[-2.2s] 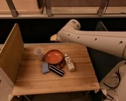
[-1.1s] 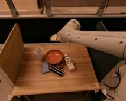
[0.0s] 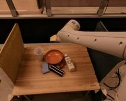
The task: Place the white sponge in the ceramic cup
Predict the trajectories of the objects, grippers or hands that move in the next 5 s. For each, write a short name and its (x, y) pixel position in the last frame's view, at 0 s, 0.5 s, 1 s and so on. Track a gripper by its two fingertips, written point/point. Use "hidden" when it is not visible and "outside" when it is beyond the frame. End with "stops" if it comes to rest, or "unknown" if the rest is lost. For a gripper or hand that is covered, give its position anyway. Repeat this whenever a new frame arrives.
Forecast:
robot's right gripper: (52, 40)/(66, 40) (43, 47)/(57, 43) (43, 48)/(57, 44) (36, 55)/(50, 51) (34, 60)/(46, 56) (33, 61)/(46, 56) (31, 66)/(44, 62) (32, 68)/(44, 65) (35, 67)/(48, 64) (36, 66)/(48, 63) (35, 67)/(47, 64)

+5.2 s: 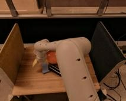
blue sponge: (45, 68) (45, 68) (45, 67) (43, 67) (39, 65) (38, 61) (37, 55) (38, 52) (37, 48) (36, 47) (36, 47)
robot's right gripper: (34, 67)/(47, 64) (34, 68)/(46, 65) (37, 68)/(45, 66) (40, 67)/(41, 66) (38, 65)/(39, 64) (36, 58)/(37, 58) (38, 50)/(39, 50) (37, 49)/(38, 49) (37, 46)/(38, 45) (35, 45)/(36, 44) (33, 46)/(37, 43)

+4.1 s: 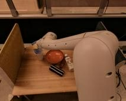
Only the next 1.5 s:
robot's right gripper: (37, 45)/(37, 45) (35, 45)/(36, 44) (33, 46)/(38, 43) (30, 48)/(41, 41)

